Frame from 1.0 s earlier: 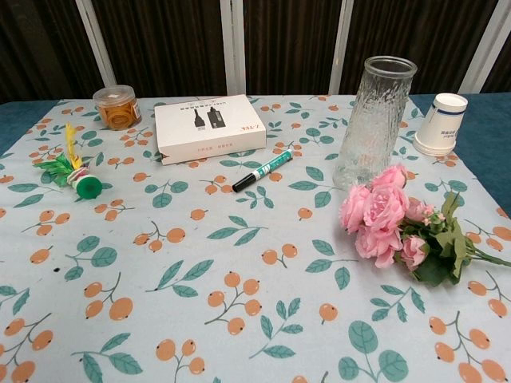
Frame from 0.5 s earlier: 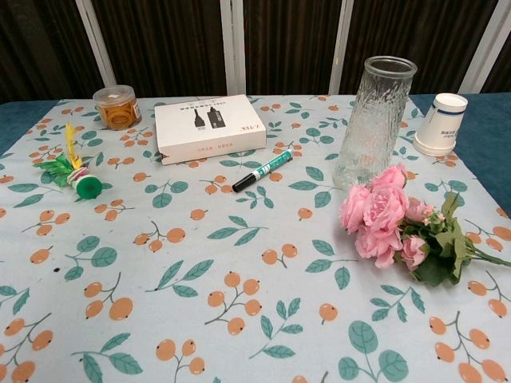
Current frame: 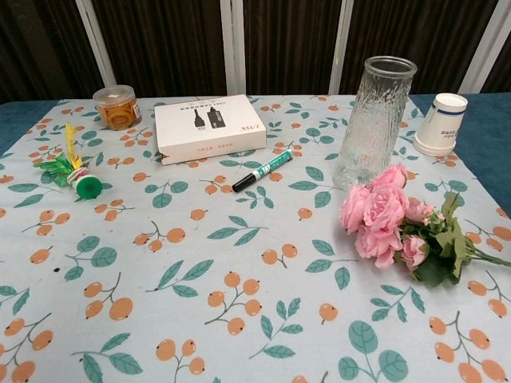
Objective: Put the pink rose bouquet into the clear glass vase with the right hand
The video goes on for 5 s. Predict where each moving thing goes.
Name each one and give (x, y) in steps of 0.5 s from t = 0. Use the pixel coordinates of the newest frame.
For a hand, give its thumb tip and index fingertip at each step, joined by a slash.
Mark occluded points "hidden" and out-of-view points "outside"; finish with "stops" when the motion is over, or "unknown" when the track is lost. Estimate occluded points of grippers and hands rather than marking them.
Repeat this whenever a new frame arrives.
pink rose bouquet: (414, 230) (414, 230) (414, 231) (416, 238) (429, 208) (482, 34) (484, 14) (406, 13) (400, 13) (398, 18) (398, 28)
robot hand with orange fingertips: outside (495, 266)/(457, 165) (438, 278)/(414, 196) (412, 263)/(402, 217) (411, 232)/(409, 198) (457, 37)/(462, 7) outside outside outside outside (386, 1)/(403, 0)

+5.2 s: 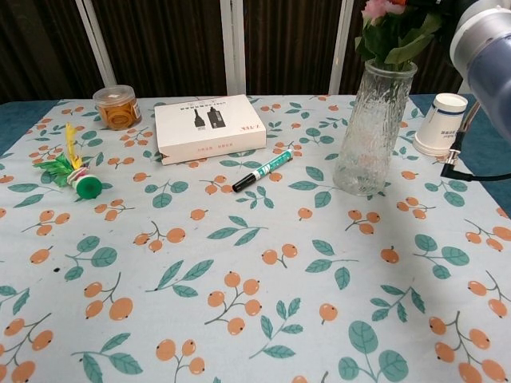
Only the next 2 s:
pink rose bouquet: (398, 32) (404, 36) (413, 41) (415, 45) (414, 45)
robot hand with orange fingertips: (386, 1)/(403, 0) (383, 22)/(407, 11) (393, 64)/(422, 34) (423, 91)/(444, 51) (477, 123)/(489, 72)

